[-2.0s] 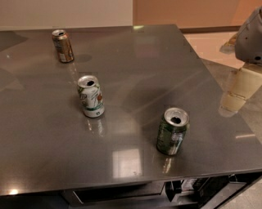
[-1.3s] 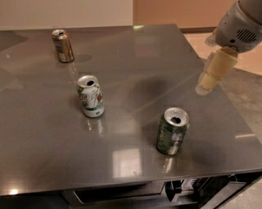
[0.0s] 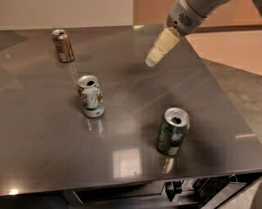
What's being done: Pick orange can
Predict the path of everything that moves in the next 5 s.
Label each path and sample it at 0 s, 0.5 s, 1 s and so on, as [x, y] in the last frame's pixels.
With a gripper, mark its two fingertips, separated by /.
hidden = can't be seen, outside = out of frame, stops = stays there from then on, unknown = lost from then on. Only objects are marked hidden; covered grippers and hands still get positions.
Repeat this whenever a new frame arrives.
robot gripper: [149, 64]/[165, 28] [137, 59]/[154, 26] [126, 54]/[143, 24] [115, 50]/[133, 22] [106, 49]/[125, 23] [100, 48]/[119, 23] [92, 46]/[111, 22] [80, 43]/[98, 21] [66, 42]/[84, 21] [62, 39]/[80, 21] [57, 39]/[76, 23]

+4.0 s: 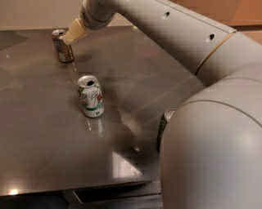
orange can: [63, 46] [63, 46] [63, 46] [63, 46] [63, 46] [63, 46] [64, 46] [65, 44] [63, 38] [60, 33] [59, 30]
robot gripper: [66, 42]/[84, 21] [62, 39]/[80, 21] [57, 39]/[76, 23] [51, 40]/[72, 25] [48, 41]/[70, 27] [46, 41]/[69, 28] [50, 41]/[69, 30] [55, 39]/[69, 31] [53, 33]/[67, 25] [50, 27]/[64, 19] [47, 23]/[63, 16]

